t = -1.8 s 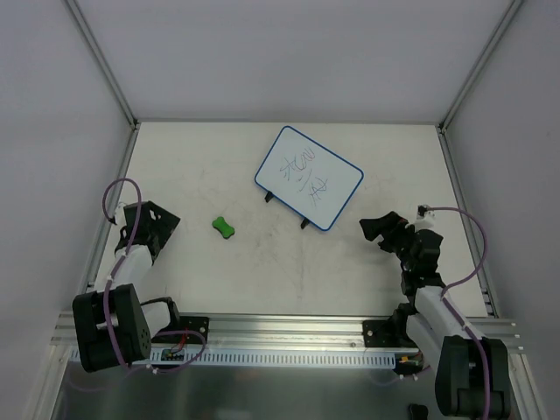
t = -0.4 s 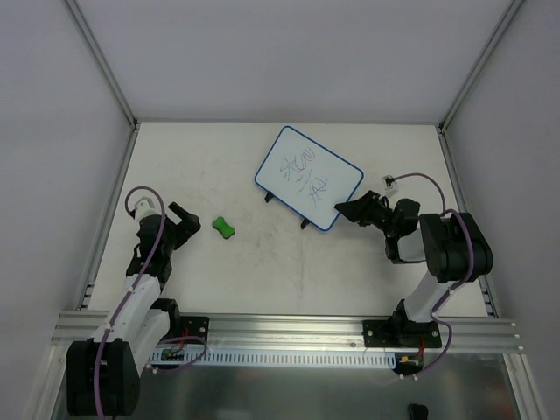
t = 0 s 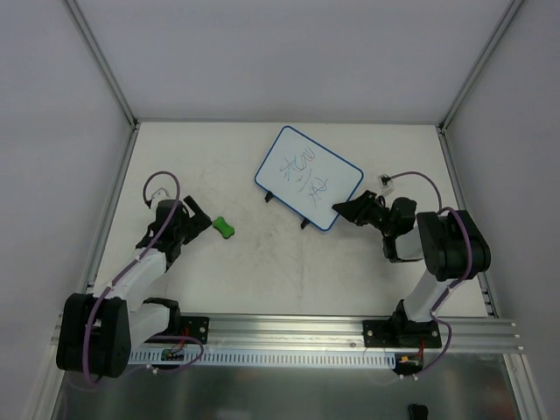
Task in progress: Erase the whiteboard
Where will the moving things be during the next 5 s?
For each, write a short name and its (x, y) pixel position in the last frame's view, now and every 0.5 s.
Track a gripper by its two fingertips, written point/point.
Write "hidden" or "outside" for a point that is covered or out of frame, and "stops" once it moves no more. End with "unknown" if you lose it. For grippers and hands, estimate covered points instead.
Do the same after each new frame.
green bone-shaped eraser: (223, 228) (223, 228) (223, 228) (223, 228) (224, 228) (235, 209) (262, 159) (289, 147) (305, 148) (320, 159) (308, 158)
left gripper: (207, 216)/(212, 224) (224, 214)/(212, 225) (233, 214)/(204, 233) (236, 214)/(202, 236) (233, 218)/(212, 230) (239, 201)/(235, 208) (268, 152)/(264, 161) (293, 141)/(290, 150) (308, 142)/(304, 152) (322, 153)/(317, 164) (311, 152)/(306, 162)

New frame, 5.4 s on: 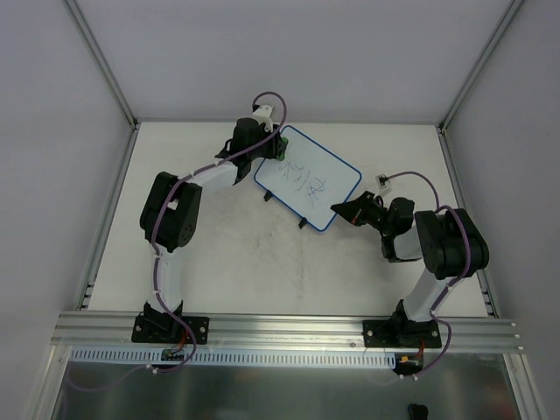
green bone-shaped eraser: (281, 149) (312, 163) (309, 151) (289, 152) (312, 171) (320, 180) (307, 180) (278, 171) (305, 185) (305, 184) (281, 172)
left gripper: (284, 143)/(281, 152) (315, 157)/(309, 167) (312, 145)/(307, 155) (291, 146)/(288, 157) (316, 165)/(309, 175) (325, 175)/(317, 184) (312, 174)/(305, 184) (283, 165)/(278, 175) (308, 180)/(302, 189) (309, 179)/(302, 188) (285, 167)/(280, 176)

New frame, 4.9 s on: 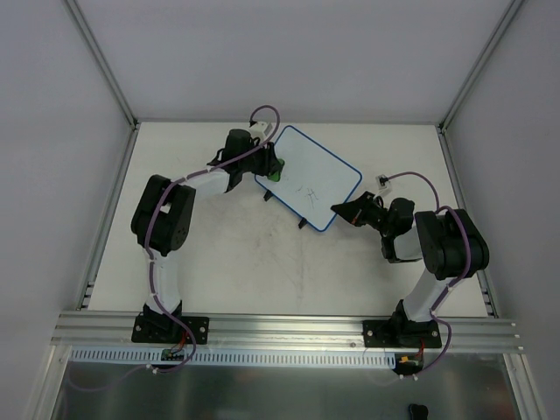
green bone-shaped eraser: (277, 170) (296, 182) (306, 193) (282, 187) (288, 190) (309, 201) (319, 212) (280, 182) (313, 189) (329, 192) (318, 175)
left gripper: (281, 165)/(276, 173) (300, 176)/(294, 185) (311, 188)/(304, 196) (286, 181)/(281, 189) (292, 184)/(287, 193) (314, 196)/(306, 205) (324, 207)/(316, 216) (285, 177)/(279, 186) (317, 184)/(310, 193) (333, 187)/(326, 196) (322, 170)/(316, 179)

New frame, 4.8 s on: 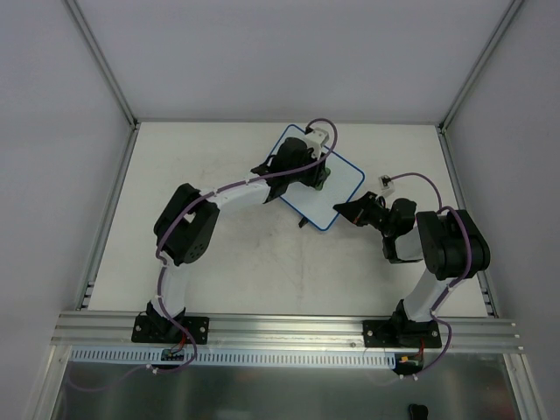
green bone-shaped eraser: (322, 178) (312, 171) (282, 158) (250, 175) (225, 216) (220, 229) stops
left gripper: (326, 173)/(319, 182) (316, 165)/(311, 175) (285, 151)/(282, 160) (251, 169)/(248, 177) (228, 208)/(220, 216) (222, 221)/(194, 239) (206, 230)/(184, 242) (196, 233)/(173, 246) stops
right gripper: (336, 210)/(333, 207) (336, 210)/(333, 207) (335, 210)/(333, 207) (335, 210)/(333, 207) (335, 210)/(333, 207) (335, 210)/(333, 207) (335, 210)/(333, 207) (335, 211)/(332, 207) (342, 221)/(332, 210) (361, 236)/(356, 214) (374, 249)/(374, 222)

